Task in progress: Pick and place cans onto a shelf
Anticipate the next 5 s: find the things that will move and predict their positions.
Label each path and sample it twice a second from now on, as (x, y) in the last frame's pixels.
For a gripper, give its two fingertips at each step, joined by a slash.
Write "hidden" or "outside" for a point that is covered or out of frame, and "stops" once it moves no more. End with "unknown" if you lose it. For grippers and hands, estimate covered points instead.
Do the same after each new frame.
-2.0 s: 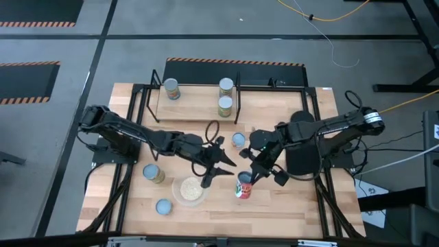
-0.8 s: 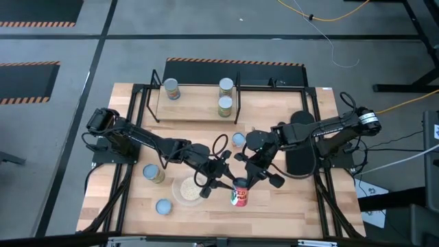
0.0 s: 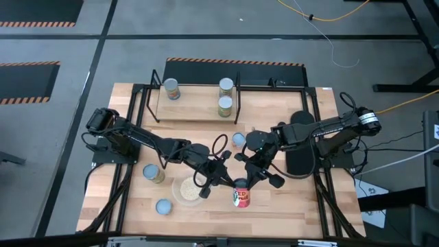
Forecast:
red-labelled can: (241, 193) (241, 186) (245, 176) (245, 173) stops
robot's left gripper: (235, 187)/(235, 188) (236, 183)/(235, 185) (232, 180)/(231, 184) (232, 180)/(231, 184) (234, 179)/(233, 183) (242, 170)/(241, 175) (256, 178)/(255, 182) (246, 174)/(245, 178) stops
robot's right gripper: (247, 189)/(246, 188) (247, 186)/(247, 185) (250, 177)/(250, 177) (251, 178)/(249, 176) (251, 179)/(249, 176) (263, 169)/(261, 165) (268, 166)/(267, 162) stops

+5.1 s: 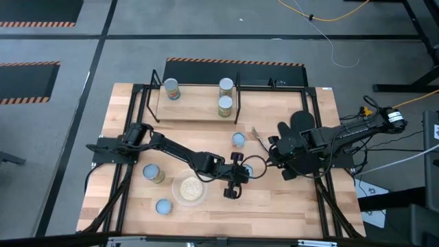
red-labelled can: (246, 172) (236, 159) (226, 146) (192, 120) (171, 110) (169, 110) (167, 109) (166, 109) (165, 108) hidden (165, 108)
robot's left gripper: (246, 175)/(246, 179) (245, 174)/(245, 175) (233, 156)/(233, 156) (191, 119)/(191, 120) (174, 111)/(174, 112) (172, 107)/(172, 107) (169, 106)/(170, 107) (169, 105)/(171, 107) (170, 103)/(172, 106) (180, 104)/(182, 107) (177, 153)/(178, 155)

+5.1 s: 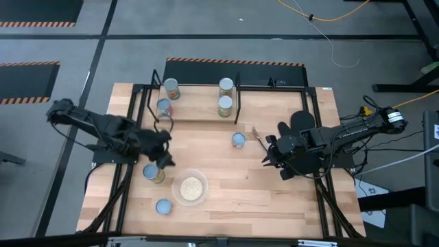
robot's left gripper: (174, 163)/(176, 165) (159, 192)/(161, 194) (158, 176)/(161, 178) (156, 174)/(159, 176) stops

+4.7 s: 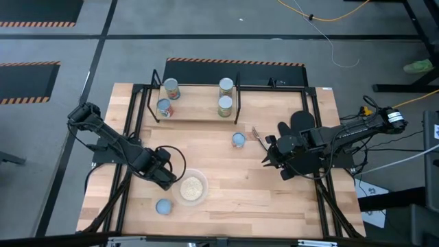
small orange can: hidden hidden (179, 151) (188, 125) hidden hidden hidden (186, 110) stops
robot's left gripper: (158, 174)/(158, 174) (158, 174)/(159, 174) (177, 162)/(177, 162) (192, 131)/(192, 131) (190, 110)/(190, 110) (189, 107)/(189, 107) (191, 111)/(191, 111) (191, 111)/(191, 111) (192, 112)/(192, 112) (194, 110)/(195, 111) (193, 109)/(194, 109)

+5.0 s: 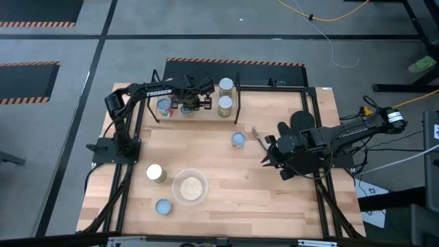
robot's left gripper: (193, 109)/(194, 109) (192, 108)/(194, 108) (191, 107)/(194, 107) (194, 112)/(196, 113) (192, 113)/(194, 115) (191, 114)/(193, 115) (183, 116)/(184, 118) (185, 115)/(185, 118) (186, 116)/(186, 118) (188, 116)/(188, 118) (191, 116)/(191, 116)

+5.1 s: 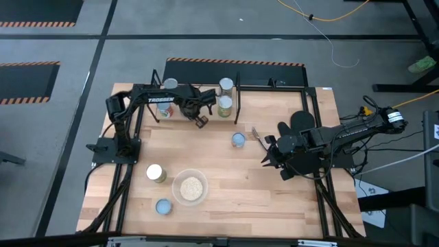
robot's left gripper: (191, 115)/(191, 116) (193, 111)/(194, 111) (195, 111)/(195, 111) (193, 109)/(196, 110) (194, 109)/(198, 109) (199, 129)/(201, 131) (185, 172)/(187, 175) (169, 178)/(170, 181) (159, 172)/(161, 175) (156, 175)/(157, 178) (155, 174)/(157, 176)

